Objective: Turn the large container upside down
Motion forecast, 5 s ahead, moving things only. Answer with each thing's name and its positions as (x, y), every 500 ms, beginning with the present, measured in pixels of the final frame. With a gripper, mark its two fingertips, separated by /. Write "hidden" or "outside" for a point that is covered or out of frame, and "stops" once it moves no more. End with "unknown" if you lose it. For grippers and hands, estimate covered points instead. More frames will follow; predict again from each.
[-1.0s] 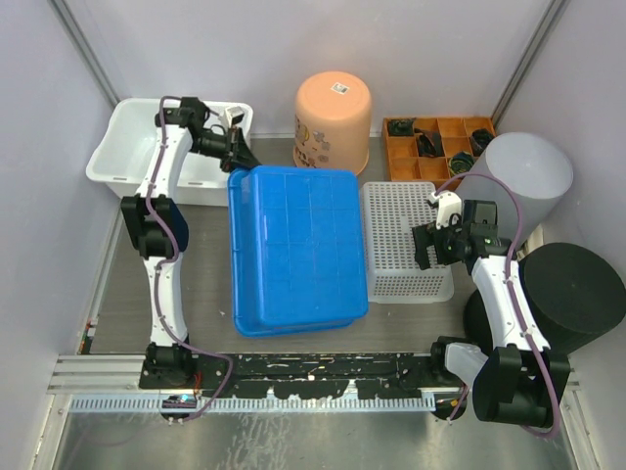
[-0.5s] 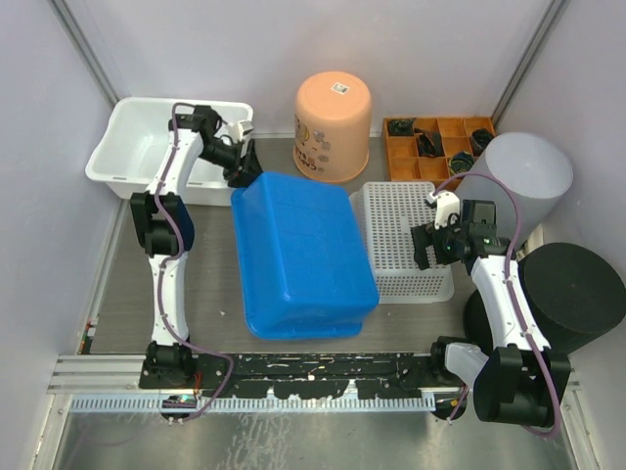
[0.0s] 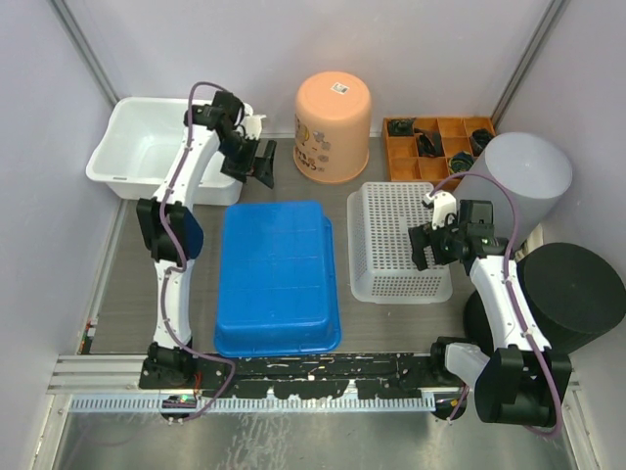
blue plastic tub: (277, 278) (277, 278) (277, 278) (286, 276) (294, 275) (301, 274) stops
large white tub: (171, 151) (171, 151) (171, 151) (171, 151) (171, 151) (171, 151) (171, 150) (171, 151) (166, 154) (171, 160) (187, 180)
robot's left gripper: (245, 182)/(271, 185) (123, 135)/(158, 159) (174, 256)/(195, 279) (217, 228)/(238, 248) (227, 210)/(245, 236) (188, 143)/(203, 175) (203, 180)/(206, 209) (208, 185)/(208, 191) (188, 149)/(191, 156) (154, 112)/(154, 109) (187, 114)/(186, 110)
robot's right gripper: (412, 258)/(443, 246) (395, 242)/(422, 221) (273, 206)/(282, 167) (263, 240)/(268, 202) (325, 224)/(336, 187) (359, 274)/(370, 244) (362, 271)/(377, 242) (378, 258)/(399, 234) stops

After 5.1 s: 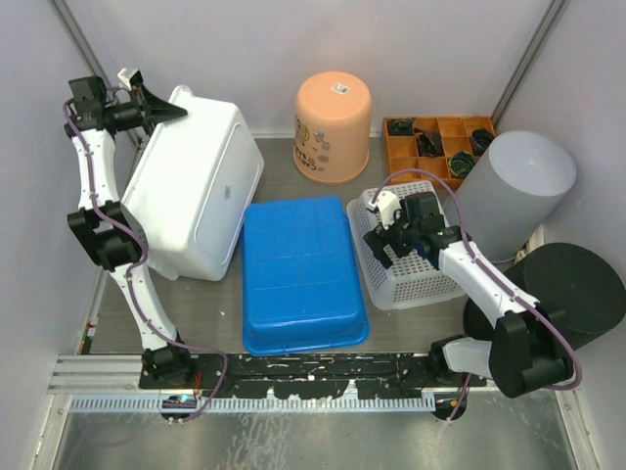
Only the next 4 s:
blue plastic tub: (303, 274) (303, 274) (313, 286) (325, 339) (331, 376) stops
large white tub: (191, 186) (178, 189) (195, 208) (210, 238) (217, 251) stops
robot's left gripper: (188, 121)/(187, 115) (152, 138)/(150, 132) (165, 178)/(170, 154) (150, 200)/(181, 204) (87, 129)/(129, 138) (158, 212)/(186, 244) (180, 262)/(204, 297) (193, 276)/(215, 305) (196, 277)/(220, 303)
robot's right gripper: (377, 256)/(400, 234) (377, 256)/(399, 234) (375, 254)/(398, 232) (375, 252)/(398, 230) (376, 250)/(399, 227) (383, 256)/(407, 235) (387, 231)/(414, 209) (392, 259)/(418, 235) (401, 260)/(430, 238)

